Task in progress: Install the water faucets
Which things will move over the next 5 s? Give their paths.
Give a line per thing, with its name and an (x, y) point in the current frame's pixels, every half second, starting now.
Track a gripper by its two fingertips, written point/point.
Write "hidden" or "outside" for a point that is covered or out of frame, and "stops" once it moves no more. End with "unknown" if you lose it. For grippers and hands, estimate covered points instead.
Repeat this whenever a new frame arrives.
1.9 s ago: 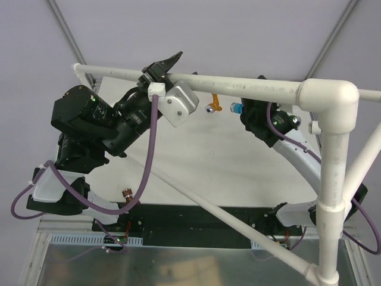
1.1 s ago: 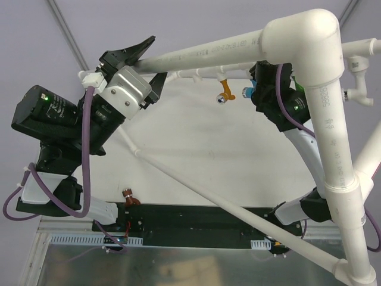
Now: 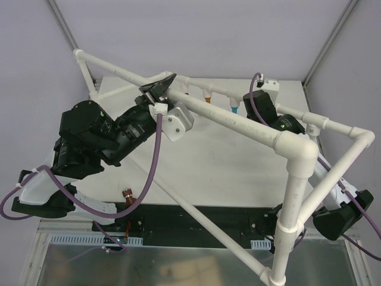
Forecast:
white PVC pipe frame with colored faucets: (232, 142) (229, 143) (229, 137) (226, 130) (221, 127) (220, 127) (220, 127) (220, 127) (221, 126) (226, 119) (231, 112)
robot's left gripper: (173, 75)/(183, 89) (190, 75)/(199, 89) (214, 78)/(222, 92) (204, 58)/(205, 59) (188, 54)/(190, 55) (172, 123)/(183, 162) (217, 188)/(214, 221) (223, 181)/(224, 209) (225, 179)/(227, 197) (229, 181)/(229, 188) (235, 170)/(235, 178)
robot's right gripper: (257, 115)/(257, 115) (240, 119)/(245, 122) (238, 115)/(243, 127) (236, 104)/(239, 116) (232, 101)/(237, 112) (232, 102)/(237, 113) (231, 103)/(237, 113) (230, 103)/(236, 113) (230, 103)/(236, 113) (232, 105)/(238, 115) (237, 101)/(242, 113)

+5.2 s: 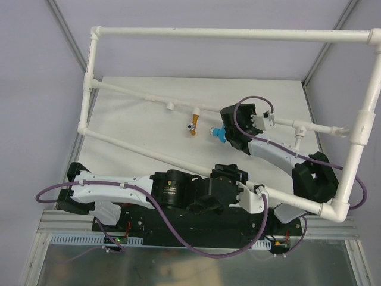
white PVC pipe frame with colored faucets: (233, 108) (233, 110) (234, 107) (236, 102) (245, 95) (228, 84) (211, 76) (196, 81) (196, 82) (194, 81) (189, 82)
robot's left gripper: (235, 165)/(236, 174) (236, 165)/(236, 175) (235, 165)/(236, 176) (232, 161)/(235, 173) (223, 146)/(228, 160) (210, 128)/(217, 144) (167, 96)/(174, 108) (154, 93)/(160, 102) (151, 94)/(157, 103) (151, 93)/(157, 101) (148, 87)/(154, 95)
robot's right gripper: (239, 104)/(242, 117) (244, 109)/(245, 122) (245, 108)/(244, 115) (248, 98)/(249, 104) (265, 84)/(268, 90) (290, 73)/(294, 79) (293, 66)/(300, 71) (288, 65)/(297, 68) (261, 82)/(290, 82) (259, 81)/(289, 82) (245, 70)/(273, 75)

